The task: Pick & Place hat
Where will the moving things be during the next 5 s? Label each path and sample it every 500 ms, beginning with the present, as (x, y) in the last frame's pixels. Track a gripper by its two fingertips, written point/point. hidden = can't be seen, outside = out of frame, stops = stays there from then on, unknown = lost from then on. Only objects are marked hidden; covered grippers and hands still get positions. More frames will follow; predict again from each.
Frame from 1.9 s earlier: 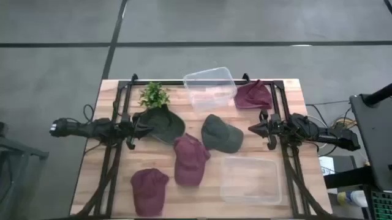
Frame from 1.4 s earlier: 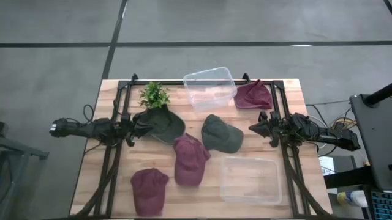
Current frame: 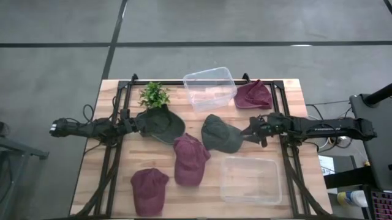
dark green cap: (221, 134) (220, 134) (219, 133) (216, 132) (212, 126) (208, 115) (205, 93) (198, 79) (190, 78) (186, 81) (184, 87)
robot's left gripper: (154, 121)/(154, 121) (154, 120)/(154, 120) (154, 120)/(154, 120) (154, 120)/(154, 120) (152, 118)/(152, 117) (146, 108)/(145, 108) (149, 105)/(148, 105) (164, 106)/(163, 104) (181, 105)/(178, 98) (181, 104)/(178, 97) (184, 108)/(183, 106)
robot's right gripper: (239, 134)/(243, 139) (241, 140)/(246, 144) (236, 139)/(241, 143) (233, 137)/(233, 137) (229, 132)/(229, 132) (231, 127)/(231, 126) (228, 109)/(228, 108) (217, 91)/(217, 90) (208, 89)/(208, 89) (206, 99)/(206, 98) (204, 101)/(204, 101)

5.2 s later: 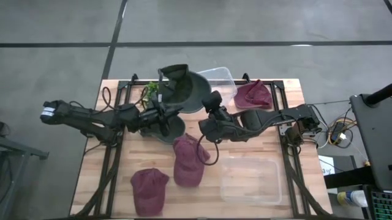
dark green cap: (183, 89) (179, 80) (175, 73) (173, 71) (174, 71) (183, 70) (203, 67) (209, 74) (211, 83) (213, 92) (214, 94)
robot's left gripper: (183, 107)/(183, 106) (177, 95)/(177, 94) (177, 90)/(177, 90) (176, 87)/(176, 87) (176, 88)/(176, 88) (177, 91)/(177, 91) (182, 112)/(182, 112) (174, 105)/(173, 105) (171, 103)/(169, 103) stops
robot's right gripper: (205, 101)/(204, 101) (222, 93)/(225, 88) (216, 87)/(219, 83) (194, 82)/(198, 78) (192, 74)/(192, 74) (201, 71)/(201, 71) (222, 67)/(222, 67) (220, 72)/(220, 72) (217, 78)/(217, 78) (219, 78)/(224, 77) (222, 80)/(226, 79)

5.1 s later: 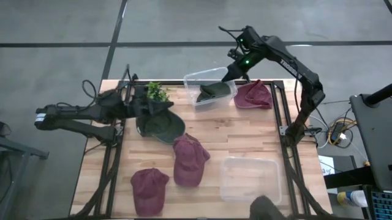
dark green cap: (161, 125) (161, 125) (161, 125) (161, 125) (161, 125) (160, 125) (151, 121) (140, 96) (175, 25) (187, 18) (191, 27)
robot's left gripper: (174, 103)/(173, 103) (176, 107)/(176, 108) (171, 93)/(171, 93) (168, 89)/(168, 89) (167, 90)/(167, 91) (167, 90)/(167, 90) (164, 87)/(164, 87) (102, 65)/(96, 67) (92, 69)/(86, 71) (98, 70)/(93, 72) (100, 71)/(94, 73)
robot's right gripper: (221, 82)/(225, 80) (216, 104)/(218, 99) (195, 123)/(198, 117) (181, 129)/(186, 124) (179, 128)/(185, 124) (175, 128)/(180, 125) (171, 126)/(171, 126) (164, 102)/(164, 102) (203, 37)/(203, 37) (208, 34)/(208, 34) (209, 38)/(209, 38)

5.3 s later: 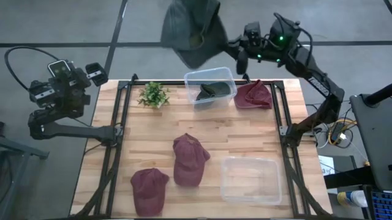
dark green cap: (194, 32) (201, 49) (209, 67) (213, 78) (213, 81) (212, 83) (212, 83) (212, 82) (211, 80) (211, 79) (213, 82)
robot's left gripper: (100, 71)/(94, 73) (101, 72)/(95, 74) (115, 77)/(109, 79) (124, 80)/(119, 81) (128, 82)/(124, 83) stops
robot's right gripper: (218, 45)/(218, 45) (236, 56)/(236, 55) (236, 69)/(236, 69) (228, 70)/(228, 70) (227, 74)/(227, 74) (224, 74)/(225, 72) (218, 66)/(220, 60) (207, 65)/(210, 58) (207, 74)/(209, 67) (209, 67)/(209, 66) (212, 64)/(212, 63)

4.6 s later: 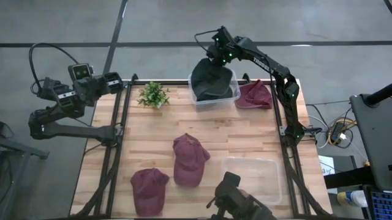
dark green cap: (211, 78) (213, 82) (214, 86) (214, 88) (213, 89) stops
robot's right gripper: (209, 65)/(209, 65) (213, 65)/(213, 65) (212, 75)/(212, 75) (209, 81)/(209, 80) (209, 75)/(210, 70) (209, 85)/(209, 85) (211, 91)/(211, 91) (207, 95)/(207, 95) (207, 100)/(207, 100) (206, 104)/(206, 103) (205, 97)/(205, 97)

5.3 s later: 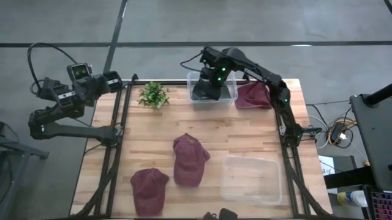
maroon cap: (253, 96) (253, 96) (253, 96) (253, 96) (253, 96) (253, 96) (254, 97) (255, 98) (249, 101) (237, 105) (225, 109)
robot's left gripper: (127, 81)/(122, 82) (132, 83)/(128, 84) (144, 89)/(140, 90) (146, 90)/(143, 91) (148, 89)/(145, 90) (149, 87)/(146, 88) (149, 84)/(147, 85) (149, 82)/(147, 82) (150, 82)/(147, 82) (149, 83)/(147, 83) (155, 85)/(152, 84)
robot's right gripper: (210, 93)/(210, 93) (223, 96)/(225, 91) (245, 110)/(250, 99) (252, 118)/(254, 109) (251, 114)/(252, 106) (250, 109)/(251, 100) (251, 109)/(252, 103) (254, 107)/(254, 107) (261, 101)/(261, 101) (250, 106)/(250, 106) (235, 120)/(235, 120)

